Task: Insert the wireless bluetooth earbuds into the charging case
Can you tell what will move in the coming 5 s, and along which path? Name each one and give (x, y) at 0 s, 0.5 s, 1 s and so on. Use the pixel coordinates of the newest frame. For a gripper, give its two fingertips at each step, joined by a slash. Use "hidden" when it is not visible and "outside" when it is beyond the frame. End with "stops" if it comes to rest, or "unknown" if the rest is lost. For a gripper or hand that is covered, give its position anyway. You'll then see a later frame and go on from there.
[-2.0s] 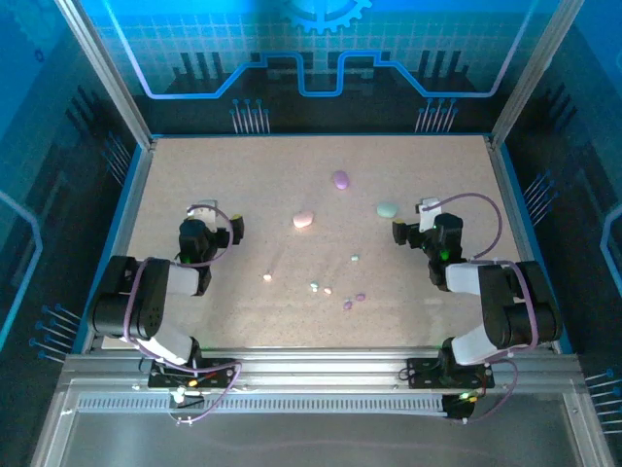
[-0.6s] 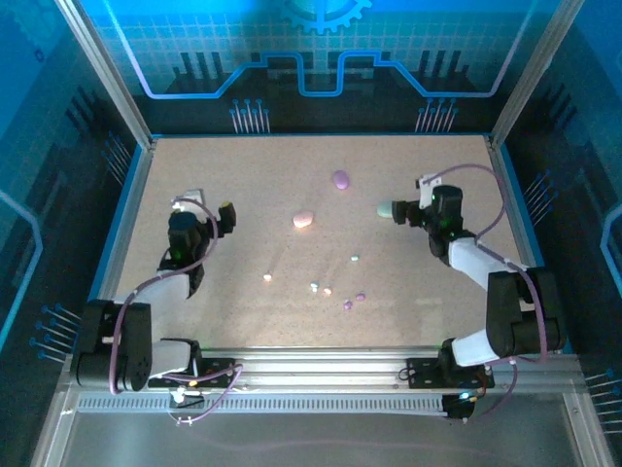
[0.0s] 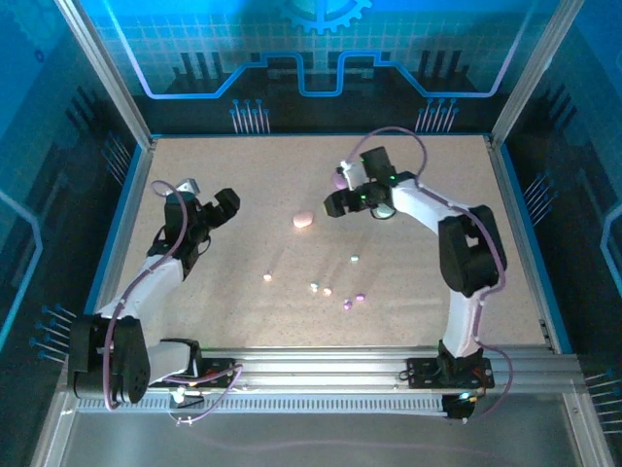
pink charging case: (303, 220) (303, 223) (302, 227) (303, 229) (305, 231) (316, 225) (332, 216) (337, 216) (339, 212) (341, 207) (341, 205)
robot's left gripper: (206, 211)/(231, 195) (212, 217)/(235, 200) (213, 217)/(236, 200) (213, 218)/(236, 201) (213, 217)/(236, 201) (240, 213)/(256, 202) (309, 206)/(322, 207) (331, 216)/(338, 218) (334, 213)/(338, 213) (334, 206)/(337, 204) (334, 205)/(337, 203)
robot's right gripper: (327, 208)/(345, 202) (291, 208)/(306, 201) (289, 222)/(303, 216) (291, 237)/(304, 226) (297, 236)/(304, 227) (314, 231)/(321, 221) (333, 226)/(340, 214) (334, 226)/(341, 214) (339, 227)/(353, 208) (344, 219)/(358, 201) (341, 216)/(351, 200)

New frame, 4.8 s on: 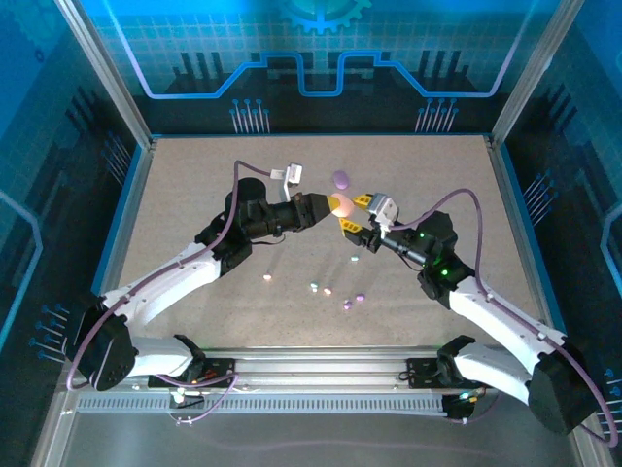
pink charging case: (341, 205) (341, 203) (335, 210) (334, 215) (333, 221) (332, 225) (332, 224) (331, 223) (328, 219) (313, 205) (299, 192)
robot's left gripper: (334, 205)/(337, 204) (334, 204)/(337, 202) (322, 217)/(331, 236) (325, 219)/(331, 244) (330, 222)/(333, 241) (331, 224)/(333, 237) (329, 231)/(331, 244) (330, 229)/(332, 242) (328, 222)/(331, 234) (309, 203)/(317, 214) (298, 195)/(306, 206)
robot's right gripper: (341, 218)/(352, 201) (342, 214)/(350, 202) (340, 221)/(342, 209) (339, 232)/(339, 219) (339, 234)/(339, 222) (338, 235)/(338, 220) (339, 231)/(341, 212) (342, 217)/(348, 200) (349, 213)/(359, 192) (367, 208)/(379, 207) (334, 250)/(344, 250)

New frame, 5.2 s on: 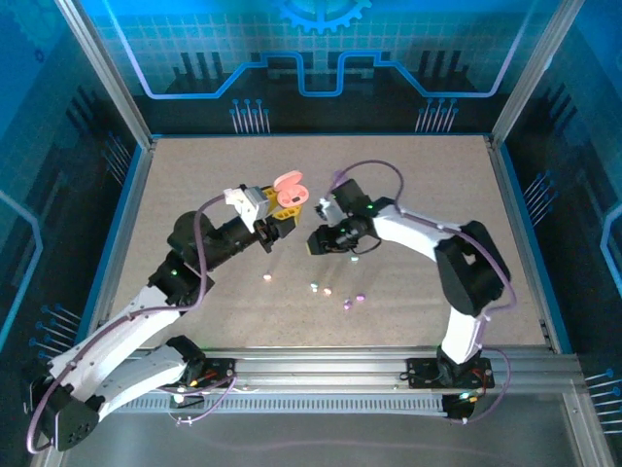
pink charging case: (291, 190) (269, 184) (270, 185) (272, 185) (273, 186) (275, 186) (276, 185) stops
pink earbud: (267, 277) (267, 277) (267, 277) hidden hidden hidden hidden (325, 261) (331, 262) stops
robot's left gripper: (290, 192)/(299, 204) (269, 185)/(280, 198) (270, 187)/(280, 200) (273, 188)/(283, 200) (273, 188)/(283, 200) (273, 188)/(284, 200) (274, 188)/(285, 200) stops
robot's right gripper: (310, 251)/(320, 251) (257, 258)/(265, 253) (260, 275)/(266, 269) (264, 281)/(269, 275) (261, 283)/(266, 275) (264, 283)/(268, 277) (273, 280)/(276, 276) (323, 259)/(327, 257) (322, 258)/(330, 255) (325, 261)/(332, 258) (328, 263)/(334, 260)

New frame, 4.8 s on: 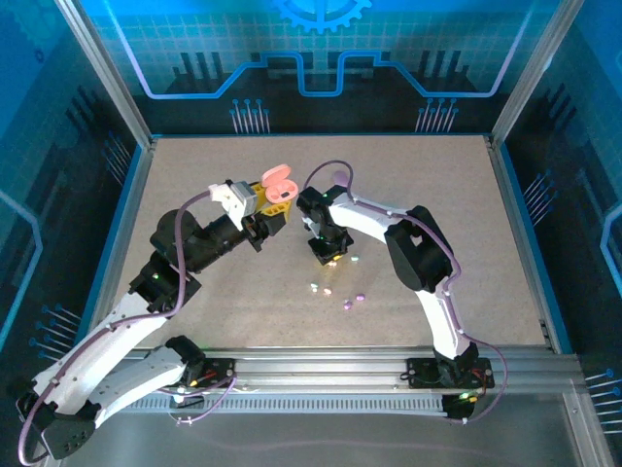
pink charging case: (280, 185) (281, 185) (287, 189) (297, 193) (306, 196) (312, 200) (315, 203) (317, 203) (320, 201) (322, 200) (325, 202)
pink earbud: (332, 263) (332, 253) (337, 224) (341, 209) (343, 202) (342, 200) (338, 197) (334, 194) (329, 202) (324, 209) (321, 210)
robot's left gripper: (279, 188)/(289, 199) (279, 188)/(289, 200) (285, 192)/(296, 202) (292, 198)/(301, 207) (305, 200)/(312, 210) (312, 204)/(318, 215) (313, 205)/(319, 216) (316, 207)/(322, 218) (318, 203)/(324, 214) (323, 202)/(329, 214) (325, 205)/(331, 216)
robot's right gripper: (327, 263)/(334, 259) (327, 262)/(331, 260) (336, 213)/(339, 214) (341, 198)/(342, 201) (344, 192)/(344, 195) (340, 196)/(341, 198) (340, 185)/(340, 188) (334, 183)/(334, 188) (330, 191)/(330, 195) (323, 201)/(326, 203) (320, 203)/(324, 204)

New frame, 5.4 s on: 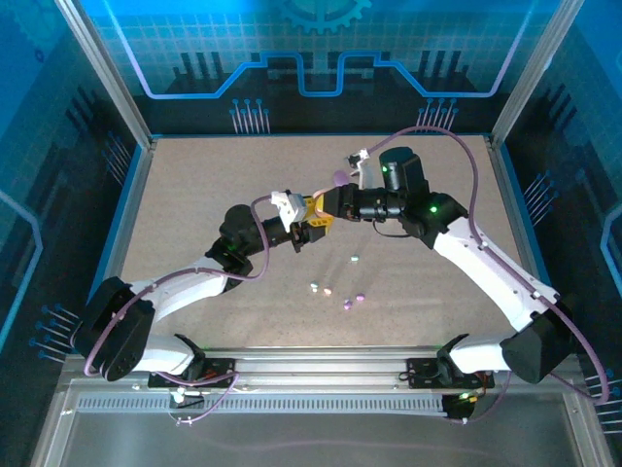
pink charging case: (326, 202) (326, 203) (326, 203) (327, 203) (326, 202) (322, 200) (313, 196) (305, 195) stops
pink earbud: (321, 210) hidden hidden hidden hidden (318, 207) (309, 203) (302, 202) stops
robot's left gripper: (326, 205)/(332, 217) (326, 205)/(332, 217) (327, 206)/(333, 218) (327, 206)/(333, 218) (326, 205)/(333, 216) (323, 203)/(329, 215) (311, 197)/(319, 209) (304, 197)/(313, 208) stops
robot's right gripper: (318, 204)/(322, 205) (319, 205)/(324, 206) (319, 206)/(326, 207) (319, 206)/(330, 206) (322, 206)/(334, 206) (372, 201)/(381, 201) (367, 239)/(376, 241) (332, 277)/(344, 276) (328, 293)/(342, 288) (329, 295)/(341, 289) (334, 290)/(345, 284)

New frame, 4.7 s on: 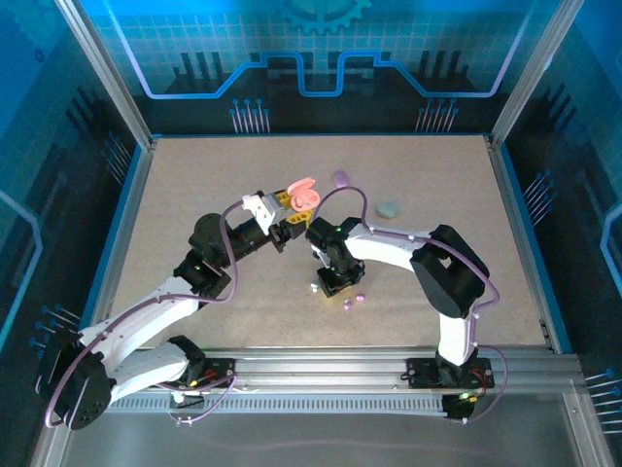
robot's right gripper: (332, 293)/(343, 288) (334, 286)/(345, 281) (329, 275)/(340, 271) (322, 268)/(333, 266) (318, 273)/(330, 272) (318, 276)/(327, 276) (312, 277)/(322, 277) (306, 274)/(315, 274) (303, 273)/(312, 272) (309, 273)/(319, 272) (316, 268)/(326, 267)

